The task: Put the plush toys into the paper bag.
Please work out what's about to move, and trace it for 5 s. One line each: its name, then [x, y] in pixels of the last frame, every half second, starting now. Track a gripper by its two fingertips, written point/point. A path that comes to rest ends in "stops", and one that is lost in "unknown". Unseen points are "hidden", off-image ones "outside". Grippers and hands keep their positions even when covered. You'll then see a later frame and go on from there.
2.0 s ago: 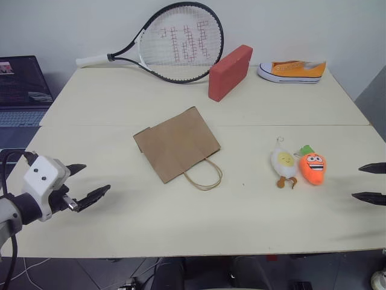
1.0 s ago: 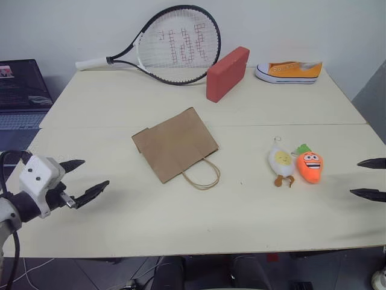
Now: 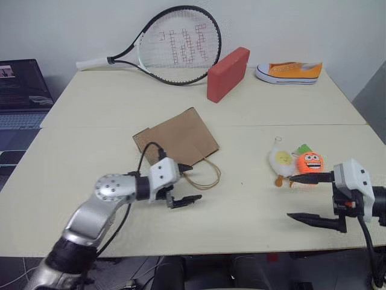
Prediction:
brown paper bag: [176, 145] [176, 143] [176, 142] [183, 141] [183, 141] [184, 144] [185, 146] [185, 146] [187, 147] [182, 140] [182, 142]
left gripper: [193, 168]/[202, 196] [202, 160]/[209, 177] [212, 152]/[217, 158] [221, 136]/[224, 140] [224, 136]/[227, 139] [224, 141]/[227, 143] [226, 144]/[229, 147] [223, 140]/[226, 143] [217, 121]/[219, 123] [198, 71]/[201, 74] [203, 86]/[205, 89]
right gripper: [289, 178]/[286, 214] [277, 176]/[271, 209] [266, 173]/[255, 203] [216, 168]/[214, 172] [207, 159]/[206, 162] [214, 161]/[213, 163] [213, 162]/[212, 164] [200, 160]/[198, 163] stops

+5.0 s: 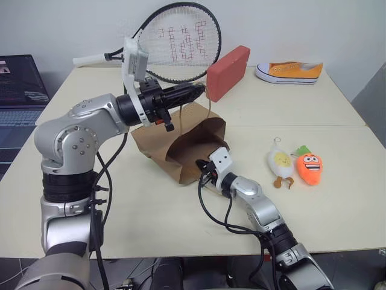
brown paper bag: [182, 142] [185, 143] [188, 144] [190, 146] [191, 146] [191, 146] [191, 146] [191, 146] [193, 148] stops
white egg plush toy: [283, 164] [283, 164] [283, 164] [283, 164] [274, 163] [251, 161] [228, 159] [206, 161] [202, 159] [206, 157] [208, 155]
left gripper: [203, 86]/[205, 89] [218, 109]/[220, 112] [222, 118]/[224, 120] [227, 122]/[229, 124] [228, 123]/[231, 125] [228, 122]/[230, 124] stops
right gripper: [197, 160]/[195, 163] [201, 153]/[200, 156] [225, 142]/[209, 157] [267, 156]/[253, 173] [275, 159]/[263, 174] [255, 158]/[245, 167] [234, 156]/[227, 161] [208, 155]/[203, 159] [198, 156]/[193, 161] [213, 149]/[196, 166] [241, 150]/[224, 168]

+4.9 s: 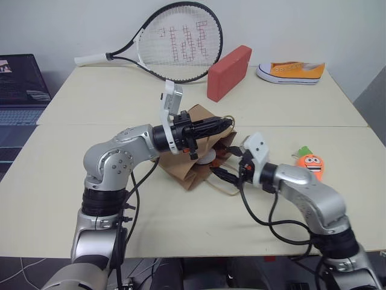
brown paper bag: [195, 147] [198, 146] [198, 146] [198, 146] [197, 146] [197, 146] [198, 147] [192, 142] [190, 141] [191, 143] [192, 145]
white egg plush toy: [208, 155] [209, 155] [209, 155] [209, 155] [209, 155] [209, 155] [210, 154] hidden hidden [206, 147] [206, 147]
orange carrot plush toy: [311, 166] [311, 166] [311, 166] [308, 166] [274, 169] [221, 176] [207, 167] [195, 163] [191, 161] [189, 159] [189, 158]
left gripper: [230, 120]/[232, 123] [233, 122]/[235, 124] [234, 124]/[237, 126] [232, 124]/[234, 126] [229, 120]/[232, 122] [231, 120]/[233, 123] [233, 125]/[235, 128] [236, 127]/[238, 130] [237, 127]/[240, 130] [234, 124]/[237, 127] [233, 123]/[235, 126]
right gripper: [225, 149]/[210, 168] [304, 154]/[281, 168] [316, 169]/[306, 173] [313, 173]/[307, 174] [283, 174]/[276, 178] [232, 179]/[225, 184] [214, 167]/[208, 171] [199, 159]/[194, 164] [195, 154]/[189, 163] [203, 150]/[192, 165] [230, 155]/[217, 173]

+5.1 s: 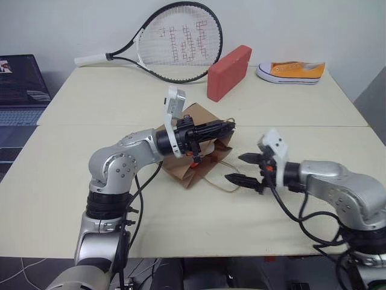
brown paper bag: [192, 145] [188, 144] [188, 144] [201, 142] [214, 140] [219, 139] [220, 139] [221, 139] [224, 140] stops
left gripper: [233, 123]/[235, 126] [223, 105]/[226, 108] [218, 104]/[220, 107] [216, 94]/[219, 97] [215, 85]/[217, 88] [207, 90]/[211, 95] [192, 108]/[201, 118] [177, 126]/[190, 141] [189, 129]/[202, 146] [191, 136]/[203, 156] [203, 130]/[220, 149]
right gripper: [238, 157]/[225, 176] [244, 163]/[229, 178] [234, 171]/[230, 174] [244, 144]/[240, 147] [254, 117]/[251, 120] [260, 108]/[258, 116] [269, 121]/[264, 140] [277, 134]/[270, 165] [276, 137]/[269, 169] [273, 139]/[266, 170] [276, 137]/[267, 168]

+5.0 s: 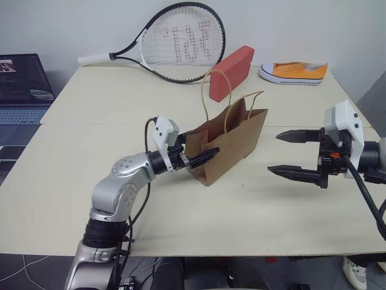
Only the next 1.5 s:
brown paper bag: [226, 141] [229, 143] [236, 149] [240, 158]
left gripper: [203, 130]/[220, 149] [207, 143]/[213, 148] [207, 142]/[210, 145] [210, 147]/[213, 150]
right gripper: [276, 137]/[267, 168] [275, 136]/[265, 167] [292, 140]/[282, 174] [301, 159]/[291, 196]

